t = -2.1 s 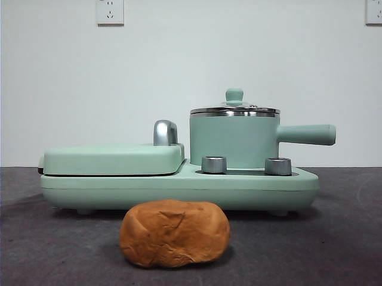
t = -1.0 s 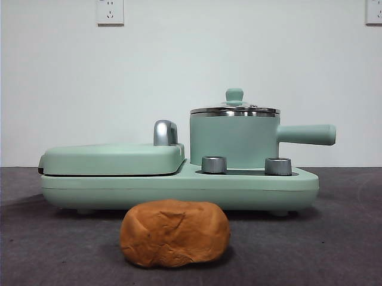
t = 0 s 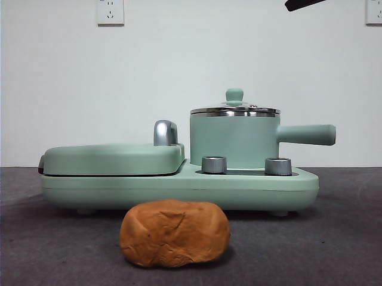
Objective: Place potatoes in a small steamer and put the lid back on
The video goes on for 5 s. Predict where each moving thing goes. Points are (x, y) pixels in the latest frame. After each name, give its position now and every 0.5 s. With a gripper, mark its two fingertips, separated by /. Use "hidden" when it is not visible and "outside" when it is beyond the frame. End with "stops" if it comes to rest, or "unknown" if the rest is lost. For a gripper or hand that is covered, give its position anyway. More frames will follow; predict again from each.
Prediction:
glass lid with green knob: (235, 106) (235, 106) (235, 106) (235, 106) (235, 106) (235, 106) (235, 106) (233, 104) (218, 85) (194, 64) (160, 46)
left gripper: outside (112, 13)/(134, 1) (178, 55)/(201, 46) (214, 67)/(238, 60) (229, 88)/(253, 84) (233, 97)/(253, 94) (237, 98)/(248, 97) (235, 96)/(245, 95) (222, 75)/(232, 72) (200, 49)/(211, 47) (167, 28)/(180, 24)
right gripper: (270, 0)/(288, 10) (279, 6)/(302, 19) (288, 8)/(313, 19) outside outside outside outside outside outside outside outside

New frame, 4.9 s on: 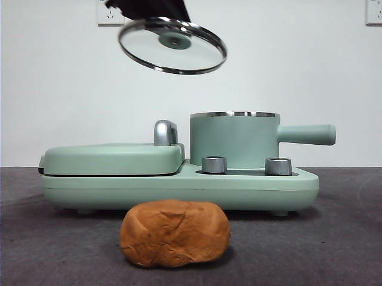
glass lid with green knob: (173, 45) (110, 47) (50, 20) (41, 12) (34, 17) stops
brown potato: (174, 234) (174, 234) (174, 234) (174, 234) (174, 234) (174, 220) (198, 137) (240, 46) (239, 84) (238, 104) hidden
left gripper: (179, 28)/(191, 24) (120, 26)/(135, 22) outside outside outside outside outside outside outside outside outside
right gripper: outside (300, 1)/(323, 14) (240, 49)/(264, 68) (189, 130)/(209, 129) (160, 190)/(183, 178) (168, 215)/(188, 201) (194, 126)/(220, 123) (233, 33)/(263, 38) (233, 75)/(256, 76) (232, 104)/(252, 103) (231, 115)/(249, 114)

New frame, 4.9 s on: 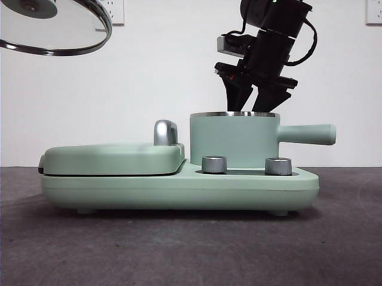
glass lid with green knob: (33, 18) (33, 18) (33, 18) (42, 18) (108, 39) (171, 60) (207, 77) (229, 92) (234, 102) (234, 105) (233, 105)
left gripper: outside outside outside outside (129, 24)/(143, 19) (174, 47)/(187, 43) (210, 66)/(221, 63) (231, 81)/(241, 78) (236, 93)/(246, 90) (236, 97)/(247, 94) (236, 98)/(246, 96)
right gripper: (232, 122)/(248, 120) (230, 62)/(256, 69) (254, 20)/(285, 33) (318, 14)/(350, 32) (346, 12)/(378, 28) (349, 11)/(381, 27) (349, 12)/(381, 26) (351, 13)/(381, 26) (353, 17)/(381, 28) (355, 18)/(381, 30) (356, 20)/(381, 31)

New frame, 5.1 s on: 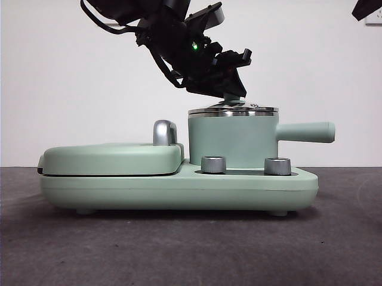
left gripper: (236, 98)/(246, 97) (235, 98)/(245, 96) (233, 99)/(244, 96) (234, 99)/(245, 97) (229, 98)/(246, 95) (212, 83)/(239, 76) (177, 33)/(208, 14) (100, 29)/(134, 2) (37, 31)/(71, 6) (42, 19)/(53, 13) (10, 7)/(15, 5)
right gripper: (356, 20)/(381, 32) (359, 22)/(381, 34) (364, 27)/(381, 40) (373, 35)/(381, 48) (374, 36)/(381, 50) (377, 39)/(381, 52) (377, 39)/(381, 52) (326, 37)/(358, 52) (289, 54)/(322, 70) (296, 50)/(306, 57) (298, 50)/(303, 55)

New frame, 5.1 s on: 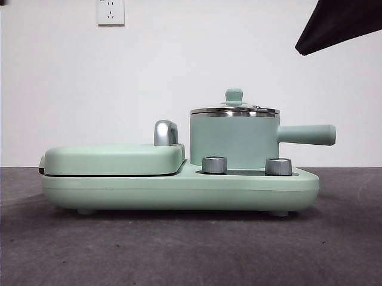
right gripper: (298, 50)/(303, 55) (298, 50)/(304, 55) (298, 50)/(304, 55) (315, 48)/(320, 53) (350, 45)/(355, 49) outside outside outside outside outside outside

